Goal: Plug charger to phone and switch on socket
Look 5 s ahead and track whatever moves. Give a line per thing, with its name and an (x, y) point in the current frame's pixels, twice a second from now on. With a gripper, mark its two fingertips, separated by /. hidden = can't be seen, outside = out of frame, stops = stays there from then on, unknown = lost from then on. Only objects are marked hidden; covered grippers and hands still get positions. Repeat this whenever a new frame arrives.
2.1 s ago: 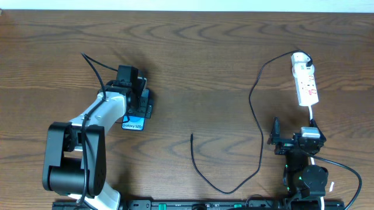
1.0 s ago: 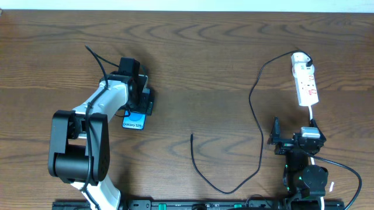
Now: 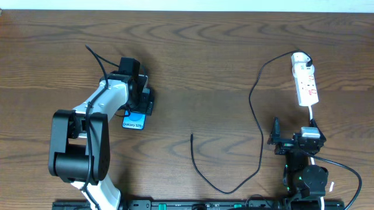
blue Galaxy smartphone: (137, 109) (137, 109) (137, 109) (137, 109) (137, 109) (136, 111) (140, 108) (172, 99) (184, 75) (187, 68) (188, 69)
robot's left gripper: (127, 107)/(149, 111) (128, 107)/(148, 111) (129, 107)/(148, 111) (129, 107)/(147, 111) (129, 107)/(147, 111) (126, 108)/(145, 112) (132, 106)/(151, 110) (168, 99)/(181, 99) (181, 79)/(189, 68) (187, 74)/(190, 54) (189, 77)/(190, 54)

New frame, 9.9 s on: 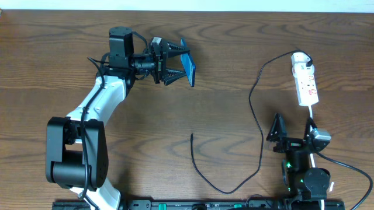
blue Galaxy smartphone: (188, 63) (186, 61) (185, 58) (182, 54) (191, 56) (191, 56) (195, 56) (205, 60) (210, 63) (216, 62) (223, 58)
robot's left gripper: (188, 70)/(190, 51) (186, 68)/(189, 49) (184, 66)/(187, 47) (181, 61)/(185, 43) (188, 63)/(193, 45) (189, 64)/(193, 45) (193, 65)/(197, 46) (204, 69)/(209, 50) (211, 73)/(217, 54) (211, 72)/(217, 53) (211, 73)/(217, 50)
robot's right gripper: (279, 115)/(306, 119) (258, 110)/(281, 105) (228, 83)/(246, 76) (214, 88)/(231, 74) (208, 79)/(226, 63) (197, 77)/(214, 61) (197, 75)/(215, 62) (200, 70)/(220, 60) (208, 66)/(217, 63) (212, 66)/(212, 66) (212, 65)/(213, 65)

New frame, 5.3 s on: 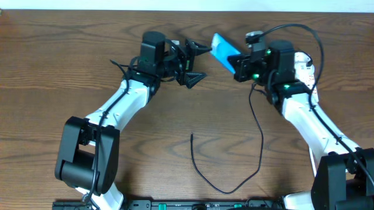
blue Galaxy smartphone: (227, 55) (231, 55) (214, 49) (206, 48) (202, 51) (197, 54) (193, 57) (193, 57) (194, 56) (188, 54) (169, 57)
robot's left gripper: (207, 73)/(212, 49) (202, 68)/(209, 47) (200, 64)/(207, 45) (197, 60)/(200, 36) (195, 57)/(195, 31) (195, 50)/(195, 39) (195, 48)/(195, 41) (194, 48)/(194, 43) (194, 46)/(194, 45) (191, 45)/(191, 44) (169, 42)/(169, 41)
robot's right gripper: (231, 56)/(231, 56) (240, 55)/(240, 55) (213, 47)/(213, 47) (208, 49)/(208, 49) (197, 54)/(197, 55) (197, 55)/(197, 55) (195, 58)/(195, 58) (194, 58)/(194, 58) (194, 56)/(194, 58) (192, 45)/(192, 70) (192, 47)/(200, 65)

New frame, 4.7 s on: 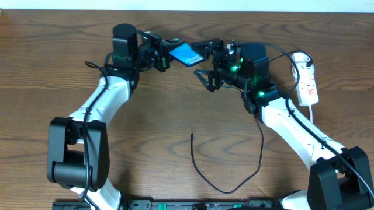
blue Galaxy smartphone: (185, 52) (158, 59) (152, 71) (136, 75) (136, 82) (136, 82) (136, 82) (136, 82) (136, 82) (126, 72) (123, 57)
black charger cable: (258, 127) (258, 127) (258, 127) (258, 127) (258, 127) (258, 127) (258, 127) (258, 127) (258, 126) (257, 123) (251, 122)
robot's left gripper: (184, 43)/(184, 42) (162, 45)/(162, 44) (164, 58)/(164, 58) (140, 58)/(140, 58) (141, 65)/(141, 65) (141, 65)/(141, 65) (141, 65)/(141, 65) (141, 65)/(141, 65) (141, 65)/(141, 65) (129, 53)/(129, 52) (123, 38)/(123, 37)
robot's right gripper: (192, 45)/(193, 70) (192, 51)/(202, 66) (190, 89)/(211, 98) (179, 118)/(205, 119) (177, 135)/(204, 136) (185, 143)/(200, 144) (187, 145)/(194, 145) (190, 145)/(190, 145) (188, 143)/(188, 143) (173, 115)/(173, 115) (164, 114)/(164, 114)

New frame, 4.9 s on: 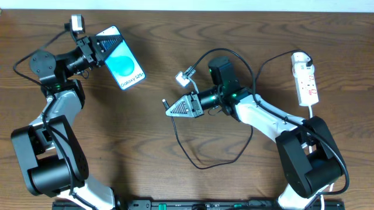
blue Galaxy smartphone: (120, 58) (133, 56) (132, 54) (137, 56) (147, 61) stops
black charger cable: (252, 122) (246, 120) stops
robot's left gripper: (122, 38)/(122, 38) (135, 37)/(134, 36) (133, 34)/(133, 34) (133, 33)/(133, 33) (151, 41)/(151, 41) (151, 41)/(151, 41) (151, 42)/(151, 42) stops
robot's right gripper: (165, 114)/(165, 114) (159, 109)/(159, 109) (161, 107)/(161, 107) (163, 103)/(163, 103) (161, 105)/(161, 105) stops

